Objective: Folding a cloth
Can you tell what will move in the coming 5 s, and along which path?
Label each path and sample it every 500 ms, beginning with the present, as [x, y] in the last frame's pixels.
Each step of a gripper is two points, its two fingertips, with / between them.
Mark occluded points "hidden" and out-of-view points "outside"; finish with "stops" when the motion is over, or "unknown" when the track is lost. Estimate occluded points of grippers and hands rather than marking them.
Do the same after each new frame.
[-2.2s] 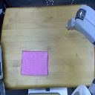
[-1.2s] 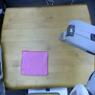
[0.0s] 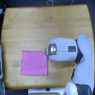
pink cloth: [35, 63] [35, 63] [35, 63] [35, 63] [35, 63] [35, 63] [35, 63] [36, 63] [37, 63] [38, 62] [37, 62]
robot gripper: [47, 55]/[56, 55] [43, 60]/[51, 60] [42, 61]/[51, 61] [42, 63]/[50, 62] [42, 63]/[49, 62] [43, 62]/[49, 62] [45, 62]/[48, 62] [46, 62]/[47, 62] [47, 60]/[48, 60] [47, 59]/[48, 59] [44, 58]/[45, 58]

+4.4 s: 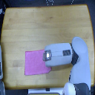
pink cloth: [38, 62] [37, 62] [35, 62] [33, 62] [32, 62] [31, 63] [31, 63] [31, 63] [30, 62] stops
robot gripper: [47, 59]/[48, 59] [45, 58]/[46, 58] [40, 58]/[41, 58] [34, 59]/[35, 59] [30, 60]/[30, 60] [27, 61]/[28, 61] [25, 62]/[27, 62] [25, 61]/[28, 61] [24, 60]/[30, 59] [23, 57]/[31, 57] [23, 56]/[31, 56]

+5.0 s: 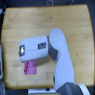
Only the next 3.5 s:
robot gripper: [23, 56]/[31, 56] [22, 54]/[31, 53] [26, 48]/[35, 48] [30, 42]/[39, 42] [44, 38]/[53, 38] [53, 32]/[62, 33] [58, 26]/[66, 27] [59, 26]/[68, 27]

